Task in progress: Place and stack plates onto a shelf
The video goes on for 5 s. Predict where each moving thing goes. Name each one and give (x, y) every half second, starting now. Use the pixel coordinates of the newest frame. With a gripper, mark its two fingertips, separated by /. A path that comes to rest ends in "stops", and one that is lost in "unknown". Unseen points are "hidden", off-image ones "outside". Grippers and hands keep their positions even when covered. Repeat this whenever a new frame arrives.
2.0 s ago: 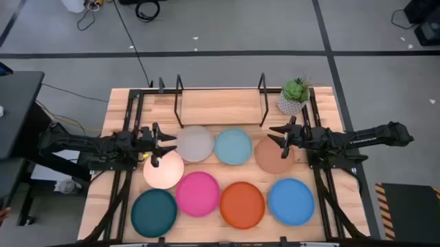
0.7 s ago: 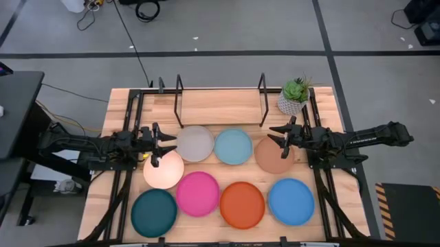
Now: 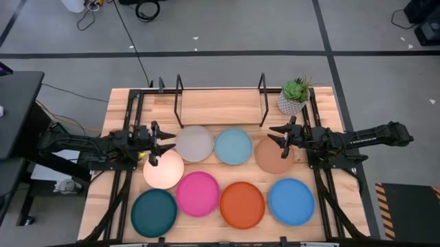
light blue plate: (233, 146) (233, 146) (233, 146) (233, 146) (233, 146) (232, 150) (233, 128) (236, 115) (240, 108) stops
robot's left gripper: (176, 136)/(176, 143) (172, 132)/(172, 139) (171, 127)/(171, 133) (169, 125)/(169, 133) (171, 131)/(169, 138) (171, 141)/(169, 149) (174, 144)/(171, 152) stops
robot's right gripper: (267, 134)/(269, 128) (266, 139)/(266, 133) (252, 154)/(251, 148) (244, 167)/(243, 161) (242, 166)/(241, 163) (240, 167)/(240, 166) (236, 146)/(236, 146) (240, 129)/(240, 128) (242, 122)/(242, 121) stops

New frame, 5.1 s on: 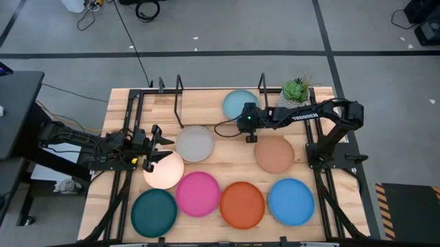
grey plate: (195, 143) (195, 143) (195, 143) (195, 143) (200, 140) (206, 144) (207, 149) (213, 126) (230, 110) (237, 103) (240, 103)
robot's right gripper: (241, 125)/(241, 121) (230, 138)/(228, 132) (216, 151)/(213, 146) (210, 156)/(208, 152) (211, 154)/(211, 154) (218, 159)/(218, 159) (222, 163)/(222, 163) (226, 144)/(226, 144) (232, 128)/(232, 128) (235, 119)/(235, 119) (237, 120)/(237, 120)

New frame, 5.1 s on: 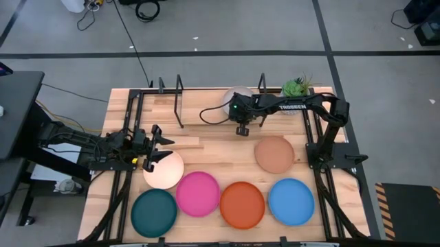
tan plate: (274, 154) (274, 154) (274, 154) (274, 154) (274, 154) (274, 154) (272, 153) (261, 151) (244, 151) (232, 143) (229, 121)
robot's right gripper: (238, 120)/(238, 120) (238, 121)/(238, 121) (238, 123)/(239, 120) (232, 131)/(232, 128) (232, 147)/(232, 143) (252, 159)/(254, 154) (259, 167)/(261, 162) (255, 166)/(256, 166) (244, 168)/(244, 168) (234, 164)/(234, 164) (233, 141)/(233, 140)

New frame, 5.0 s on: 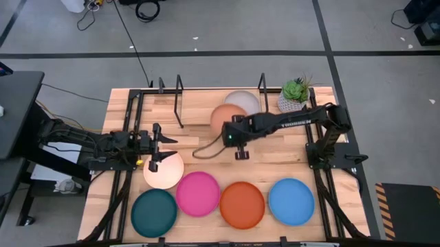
tan plate: (229, 121) (237, 104) (241, 104) (243, 104) (245, 104) (245, 104) (244, 104) stops
robot's right gripper: (233, 141)/(233, 140) (237, 124)/(237, 123) (241, 122)/(241, 121) (240, 122)/(240, 121) (239, 125)/(240, 121) (238, 127)/(238, 123) (240, 128)/(240, 123) (242, 122)/(243, 118) (239, 121)/(239, 116) (228, 157)/(228, 152) (257, 182)/(257, 177)

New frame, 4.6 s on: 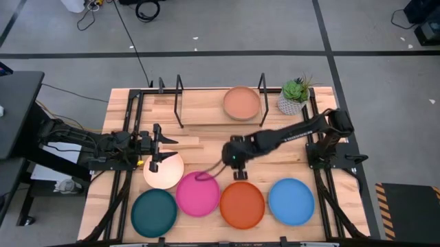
bright blue plate: (291, 202) (291, 202) (291, 202) (288, 205) (284, 199) (264, 175) (239, 147) (215, 118) (210, 114) (211, 115) (217, 120)
robot's left gripper: (179, 143)/(178, 152) (179, 143)/(178, 152) (179, 143)/(178, 152) (179, 143)/(178, 152) (179, 143)/(178, 152) (179, 143)/(178, 152) (179, 143)/(178, 152) (179, 143)/(178, 152) (178, 142)/(178, 151) (178, 133)/(179, 141) (191, 132)/(192, 141)
robot's right gripper: (229, 165)/(229, 160) (263, 184)/(263, 179) (278, 186)/(278, 182) (283, 184)/(283, 183) (285, 176)/(285, 176) (257, 152)/(257, 152) (229, 121)/(229, 120) (218, 99)/(218, 99) (212, 101)/(212, 101) (216, 96)/(216, 96) (222, 102)/(222, 102)

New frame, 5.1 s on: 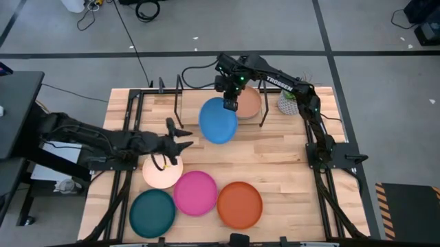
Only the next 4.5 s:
bright blue plate: (218, 121) (217, 120) (216, 121) (214, 122) (212, 119) (199, 108) (200, 106) (201, 104) stops
robot's left gripper: (194, 133)/(194, 141) (206, 132)/(203, 135) (207, 132)/(204, 132) (206, 132)/(205, 132) (206, 130)/(206, 133) (208, 116)/(209, 119) (209, 113)/(209, 116) (212, 114)/(213, 119) (217, 126)/(218, 133) (207, 165)/(206, 173)
robot's right gripper: (224, 103)/(224, 102) (224, 104)/(224, 103) (223, 106)/(223, 106) (222, 108)/(222, 104) (229, 86)/(231, 80) (227, 95)/(228, 88) (228, 103)/(229, 95) (229, 103)/(230, 96) (233, 111)/(234, 103) (234, 142)/(234, 135)

